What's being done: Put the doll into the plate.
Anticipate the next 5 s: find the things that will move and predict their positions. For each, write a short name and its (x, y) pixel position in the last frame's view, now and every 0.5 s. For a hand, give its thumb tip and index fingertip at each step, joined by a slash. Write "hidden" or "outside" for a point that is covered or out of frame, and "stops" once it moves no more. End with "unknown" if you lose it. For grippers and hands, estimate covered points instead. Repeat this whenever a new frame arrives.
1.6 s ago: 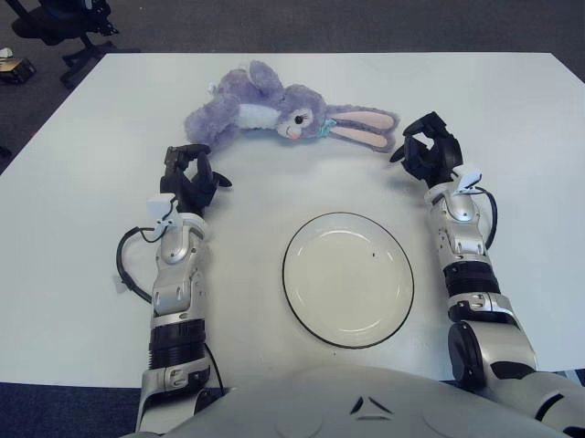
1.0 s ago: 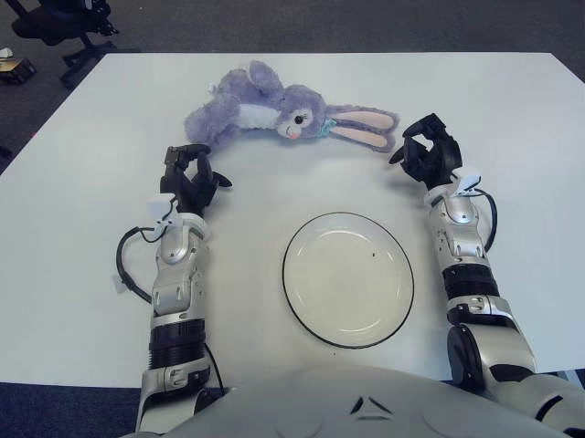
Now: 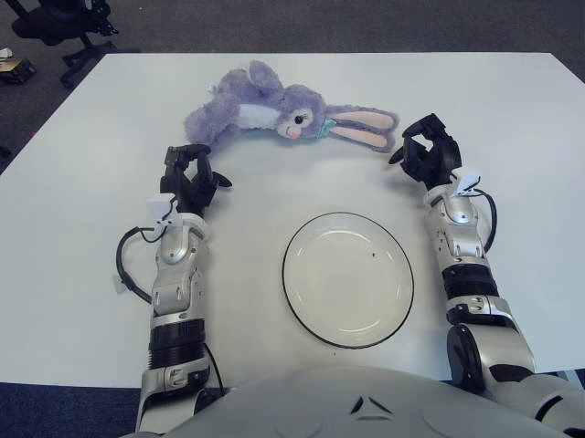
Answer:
left robot hand: (230, 184)/(209, 149) (228, 181)/(207, 146) (226, 177)/(207, 142) (230, 166)/(211, 137) (233, 155)/(215, 132) (236, 153)/(218, 131) (239, 152)/(221, 130) (242, 151)/(224, 129) (246, 152)/(229, 129) (247, 152)/(229, 129) (242, 150)/(225, 128)
right robot hand: (390, 162)/(403, 135) (390, 163)/(403, 136) (390, 162)/(402, 134) (392, 154)/(400, 126) (394, 147)/(399, 118) (384, 133)/(390, 107) (372, 119)/(379, 96) (360, 104)/(367, 84) (340, 103)/(347, 77) (327, 115)/(333, 87) (323, 124)/(325, 96)

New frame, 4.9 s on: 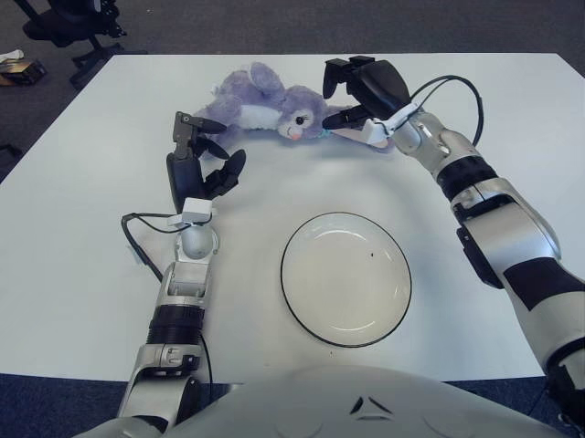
right robot hand: (324, 124)/(326, 97) (320, 126)/(317, 91) (316, 128)/(309, 86) (313, 129)/(302, 80) (311, 128)/(301, 80) (309, 129)/(301, 81) (308, 133)/(301, 86) (304, 135)/(299, 87) (301, 136)/(296, 88) (297, 137)/(293, 89) (299, 135)/(296, 93)

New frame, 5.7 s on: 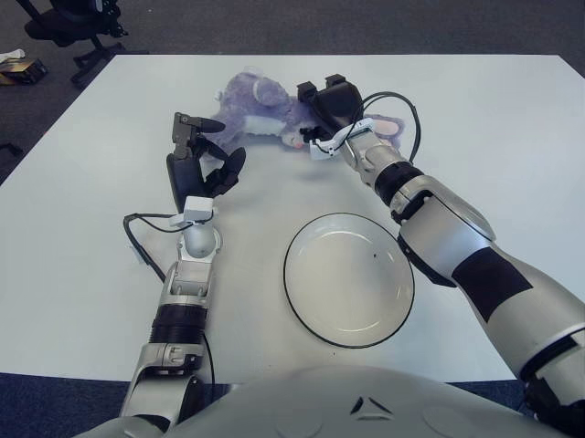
purple plush rabbit doll: (284, 118) (291, 121) (300, 122) (310, 122) (318, 122) (327, 122) (334, 127) (340, 136) (344, 143) (347, 140) (349, 131)
right robot hand: (302, 133)/(301, 99) (307, 137)/(305, 102) (316, 138)/(314, 102) (328, 136)/(325, 102) (340, 134)/(339, 101) (352, 131)/(353, 100) (361, 136)/(360, 104) (367, 144)/(363, 110) (374, 152)/(364, 117) (375, 146)/(368, 114) (371, 129)/(374, 105)

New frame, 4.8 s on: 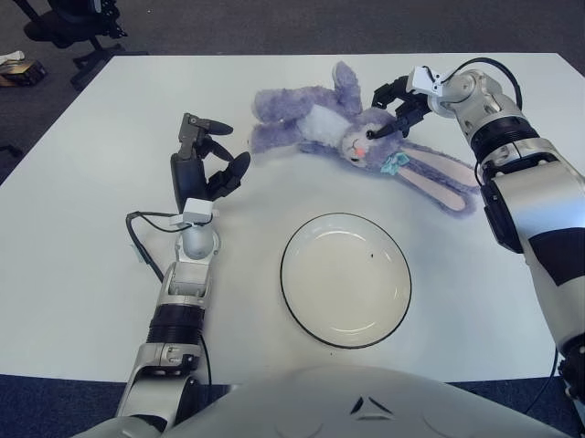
purple plush rabbit doll: (348, 135) (353, 125) (357, 120) (355, 120) (354, 120) (354, 120) (354, 120) (349, 120) (345, 119) (339, 118) (335, 117)
right robot hand: (371, 136)/(373, 108) (374, 120)/(374, 98) (375, 117)/(371, 86) (372, 125)/(371, 81) (373, 127)/(373, 84) (368, 131)/(370, 90) (362, 135)/(366, 96) (359, 137)/(358, 100) (356, 141)/(353, 101) (350, 144)/(347, 103) (343, 145)/(343, 105)

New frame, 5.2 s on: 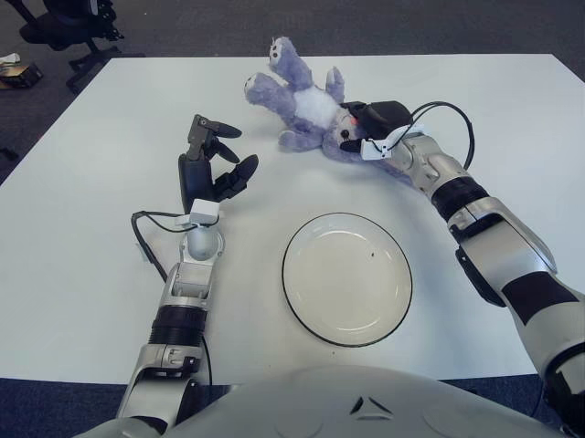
purple plush rabbit doll: (335, 117) (335, 116) (337, 116) (339, 117) (342, 117) (345, 119) (351, 119) (360, 118) stops
left robot hand: (256, 156)/(241, 133) (256, 156)/(241, 134) (256, 156)/(242, 133) (257, 155)/(242, 133) (257, 155)/(242, 132) (256, 154)/(241, 131) (255, 153)/(239, 130) (252, 152)/(237, 130) (249, 150)/(234, 130) (244, 150)/(230, 131) (239, 149)/(226, 131)
right robot hand: (341, 146)/(342, 106) (338, 146)/(341, 107) (342, 147)/(348, 110) (346, 147)/(354, 113) (350, 148)/(360, 114) (356, 148)/(363, 112) (363, 146)/(368, 110) (373, 143)/(377, 107) (380, 141)/(385, 104) stops

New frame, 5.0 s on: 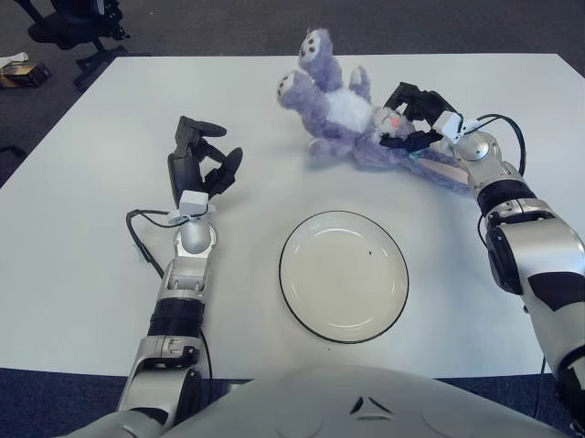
purple plush rabbit doll: (364, 119) (357, 122) (351, 126) (347, 139) (355, 155) (358, 162) stops
right robot hand: (381, 141)/(386, 108) (382, 142)/(384, 107) (383, 144)/(382, 106) (383, 143)/(386, 111) (382, 139)/(392, 118) (381, 139)/(394, 121) (381, 138)/(391, 118) (381, 133)/(386, 110) (388, 136)/(379, 97) (393, 145)/(371, 94) (394, 155)/(365, 103)

